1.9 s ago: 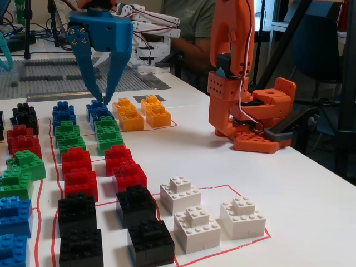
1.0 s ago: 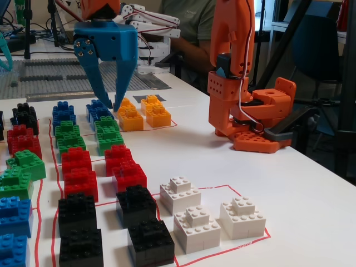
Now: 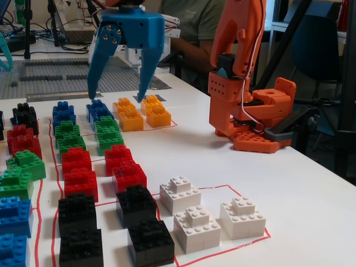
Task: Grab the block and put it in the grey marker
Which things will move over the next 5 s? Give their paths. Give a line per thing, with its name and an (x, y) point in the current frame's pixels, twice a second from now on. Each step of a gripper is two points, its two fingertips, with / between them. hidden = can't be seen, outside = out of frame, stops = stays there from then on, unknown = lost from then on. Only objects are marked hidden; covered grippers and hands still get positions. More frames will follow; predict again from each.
red lego block: (118, 160) (118, 160) (118, 160) (118, 160) (118, 160) (118, 160) (118, 160) (125, 160) (122, 140) (111, 108) (100, 89)
gripper: (137, 105)/(106, 104) (137, 128)/(110, 127) (130, 134)/(97, 131) (129, 141)/(95, 138) (137, 149)/(105, 148) (139, 156)/(109, 156) (139, 160)/(110, 159) (141, 168)/(122, 168) (129, 151)/(110, 151) (123, 115)/(103, 112) (111, 103)/(92, 100)

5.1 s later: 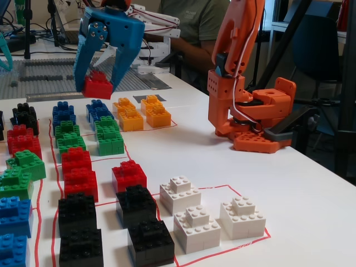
red lego block: (97, 86) (128, 71) (141, 75) (150, 84) (150, 93) stops
gripper: (108, 97)/(91, 95) (135, 79)/(122, 77) (149, 78)/(138, 78) (156, 86)/(145, 86) (156, 97)/(145, 97) (158, 96)/(137, 96) (163, 79)/(149, 80) (129, 78)/(129, 78) (120, 99)/(120, 99) (117, 101)/(117, 101) (126, 107)/(126, 107)

